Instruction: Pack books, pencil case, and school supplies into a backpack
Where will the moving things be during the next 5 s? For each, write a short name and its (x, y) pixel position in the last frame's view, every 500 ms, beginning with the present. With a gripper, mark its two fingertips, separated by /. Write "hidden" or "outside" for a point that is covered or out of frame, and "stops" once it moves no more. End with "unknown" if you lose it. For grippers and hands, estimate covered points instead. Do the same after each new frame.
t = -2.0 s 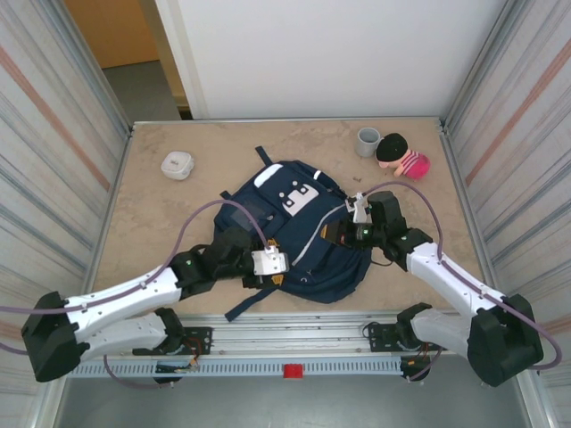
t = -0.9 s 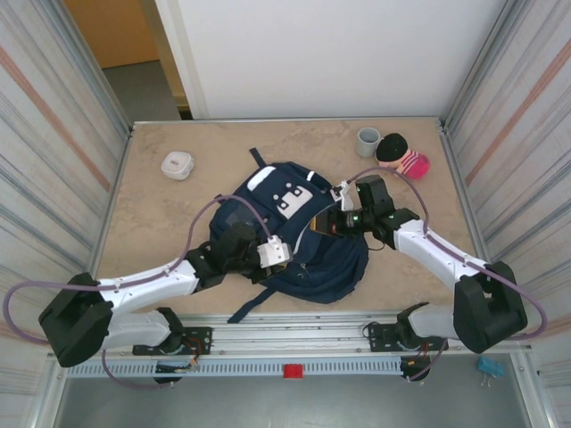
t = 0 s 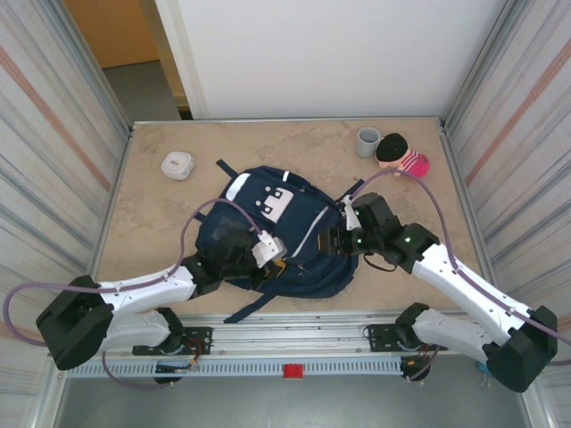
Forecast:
left gripper: (277, 253)/(283, 266) (279, 257)/(284, 265) (280, 257)/(285, 265) (281, 258)/(285, 266) (280, 255)/(285, 263) (275, 252)/(280, 261) (244, 243)/(267, 258) (240, 241)/(250, 254) (234, 235)/(243, 247) (245, 235)/(252, 244) (263, 250)/(271, 258)
right gripper: (319, 235)/(319, 249) (309, 257)/(311, 269) (305, 262)/(309, 275) (301, 267)/(306, 280) (310, 259)/(315, 271) (321, 247)/(326, 260) (320, 250)/(325, 264) (319, 252)/(322, 266) (310, 262)/(315, 275) (296, 274)/(301, 287) (292, 268)/(297, 283)

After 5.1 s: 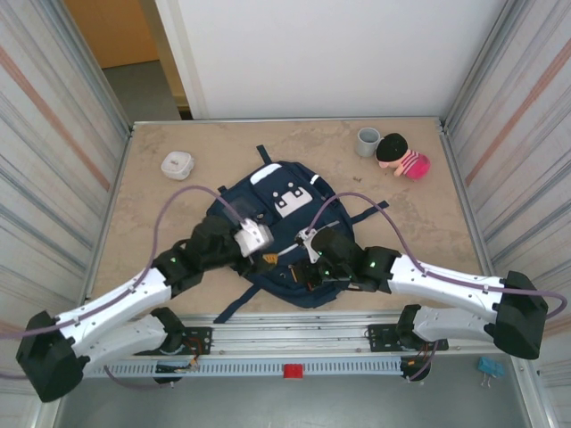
navy blue backpack: (283, 232) (281, 233) (279, 235) (277, 238) (275, 241) (270, 244) (267, 246) (268, 244) (269, 241) (269, 240) (270, 234)
left gripper: (267, 253)/(275, 260) (263, 247)/(270, 267) (259, 241)/(266, 273) (268, 240)/(274, 273) (281, 241)/(284, 271) (287, 243)/(289, 276) (288, 245)/(289, 279) (287, 246)/(288, 281) (275, 243)/(280, 269) (249, 246)/(255, 256) (241, 253)/(241, 269)
right gripper: (291, 267)/(296, 282) (305, 258)/(310, 273) (320, 250)/(324, 264) (326, 247)/(330, 261) (330, 246)/(334, 261) (322, 254)/(325, 268) (318, 255)/(321, 269) (321, 245)/(324, 259) (314, 231)/(317, 244) (307, 232)/(308, 246) (308, 246)/(308, 259)

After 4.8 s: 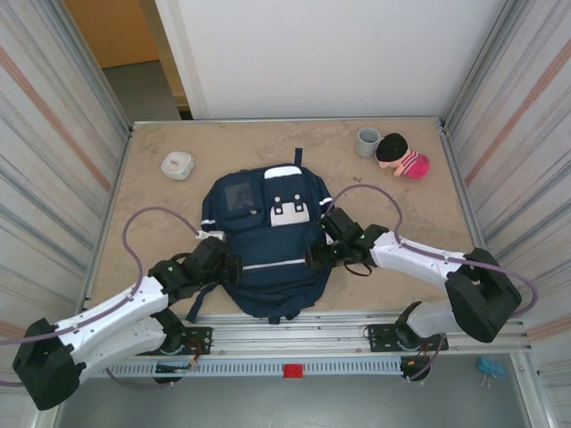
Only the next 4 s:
navy blue backpack: (268, 239) (273, 226) (276, 220) (278, 215) (281, 210) stops
left gripper: (239, 259)/(239, 276) (243, 244)/(244, 260) (217, 237)/(233, 248) (188, 231)/(220, 236) (159, 225)/(207, 224) (152, 220)/(200, 218) (157, 212)/(203, 211) (162, 205)/(205, 206) (164, 202)/(205, 202)
right gripper: (306, 252)/(307, 265) (310, 237)/(310, 250) (332, 229)/(331, 243) (355, 222)/(353, 237) (378, 215)/(376, 231) (368, 212)/(366, 227) (372, 204)/(370, 219) (375, 199)/(373, 214) (375, 199)/(373, 214)

